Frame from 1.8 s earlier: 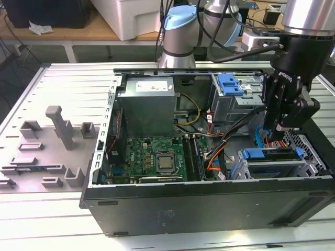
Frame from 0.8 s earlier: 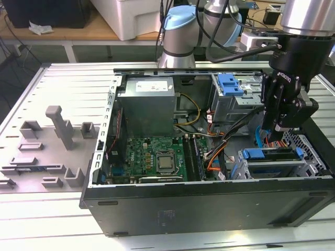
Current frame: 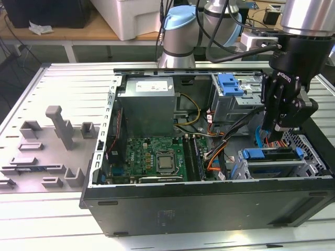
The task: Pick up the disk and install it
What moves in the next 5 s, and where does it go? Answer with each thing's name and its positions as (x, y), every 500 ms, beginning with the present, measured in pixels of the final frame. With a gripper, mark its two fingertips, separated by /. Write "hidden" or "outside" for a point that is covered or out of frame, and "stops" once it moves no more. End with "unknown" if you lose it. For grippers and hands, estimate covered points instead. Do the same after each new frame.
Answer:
gripper: (268, 128)/(276, 137) (271, 132)/(272, 134) (271, 132)/(272, 134) (271, 132)/(272, 134) (270, 131)/(273, 135) (271, 132)/(274, 136) (270, 131)/(275, 137) (271, 133)/(276, 139) (272, 135)/(274, 137) stops

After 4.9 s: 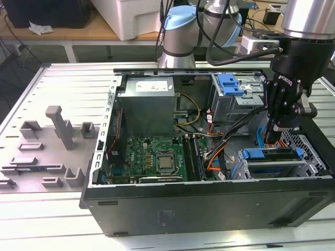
gripper: (272, 135)/(274, 137) (272, 135)/(273, 137) (272, 136)/(274, 138) (275, 137)/(277, 139) (275, 139)/(277, 141) (275, 140)/(277, 142) stops

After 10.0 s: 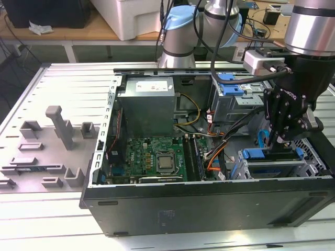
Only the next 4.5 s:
gripper: (274, 144)/(276, 147) (272, 141)/(279, 150) (272, 141)/(279, 150) (272, 141)/(279, 150) (272, 141)/(279, 150) (273, 140)/(280, 149) (274, 137)/(282, 146) (275, 134)/(283, 143) (277, 135)/(278, 135) (277, 135)/(278, 135)

